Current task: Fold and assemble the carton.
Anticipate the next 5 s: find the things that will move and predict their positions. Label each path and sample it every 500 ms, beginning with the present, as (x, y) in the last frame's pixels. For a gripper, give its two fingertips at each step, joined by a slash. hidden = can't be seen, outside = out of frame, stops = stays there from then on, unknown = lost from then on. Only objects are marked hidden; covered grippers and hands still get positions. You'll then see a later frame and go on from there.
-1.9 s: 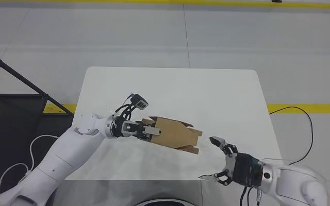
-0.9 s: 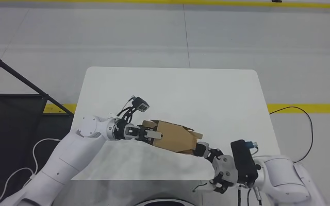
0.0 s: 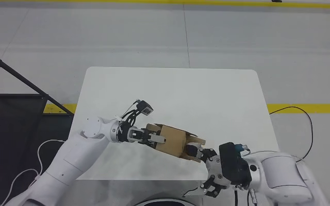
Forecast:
robot's right gripper: (185, 200)/(186, 146) (172, 197)/(177, 143) (166, 187)/(175, 137) (167, 180)/(178, 131) (166, 183)/(176, 134) (187, 169)/(201, 123) (192, 174)/(205, 128) (182, 172)/(196, 127) (181, 163)/(191, 130) (184, 156)/(189, 138) (182, 155)/(186, 141)

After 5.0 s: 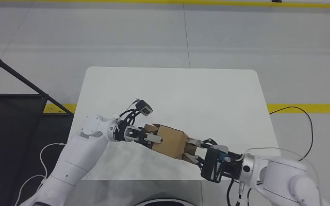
robot's right gripper: (182, 155)/(186, 141) (178, 155)/(182, 142) (175, 157)/(178, 142) (171, 159)/(174, 145) (168, 161)/(172, 146) (173, 158)/(177, 143) (181, 157)/(187, 140) (194, 164)/(205, 134) (202, 182)/(215, 136) (207, 177)/(209, 142) (206, 175)/(207, 142)

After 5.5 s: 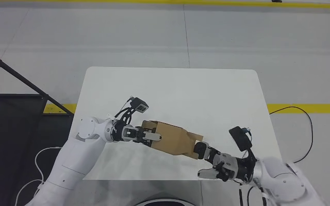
robot's right gripper: (200, 177)/(194, 147) (202, 168)/(196, 146) (201, 167)/(195, 147) (196, 166)/(192, 144) (188, 167)/(191, 142) (186, 166)/(192, 142) (198, 157)/(203, 137) (196, 160)/(202, 144) (187, 159)/(192, 142) (189, 155)/(193, 139) (188, 153)/(192, 139)

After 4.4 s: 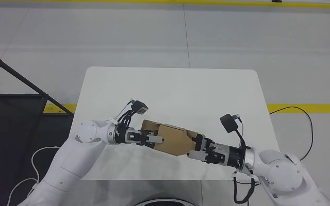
robot's right gripper: (189, 156)/(193, 139) (188, 154)/(192, 139) (185, 149)/(188, 140) (188, 149)/(190, 140) (190, 148)/(192, 139) (191, 148)/(192, 140) (189, 148)/(190, 141) (189, 147)/(190, 141) (188, 150)/(188, 143) (187, 147)/(186, 142) (186, 147)/(186, 142)

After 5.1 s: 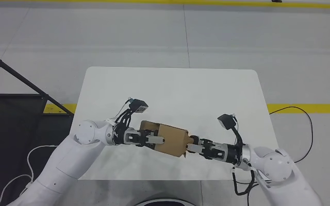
brown cardboard carton: (166, 139) (164, 139) (164, 140) (163, 139) (164, 139) (165, 139) (165, 137) (164, 136) (161, 133) stops
robot's right gripper: (187, 147)/(186, 142) (183, 148)/(184, 142) (180, 149)/(181, 142) (177, 147)/(179, 141) (176, 149)/(177, 143) (172, 148)/(173, 141) (178, 147)/(180, 139) (192, 144)/(192, 136) (198, 148)/(198, 148) stops

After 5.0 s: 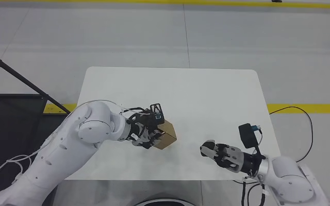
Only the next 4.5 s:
robot's left gripper: (161, 141)/(161, 141) (159, 143)/(160, 143) (154, 137)/(154, 137) (156, 136)/(156, 137) (159, 131)/(157, 144) (159, 116)/(155, 151) (146, 111)/(150, 149) (120, 119)/(127, 153) (121, 122)/(129, 153) (122, 122)/(134, 139)
robot's right gripper: (199, 148)/(199, 147) (199, 146)/(199, 146) (199, 147)/(199, 147) (199, 147)/(199, 147) (199, 146)/(199, 146) (199, 150)/(205, 132) (193, 153)/(208, 126) (174, 162)/(189, 133) (170, 161)/(187, 134) (167, 140)/(189, 128)

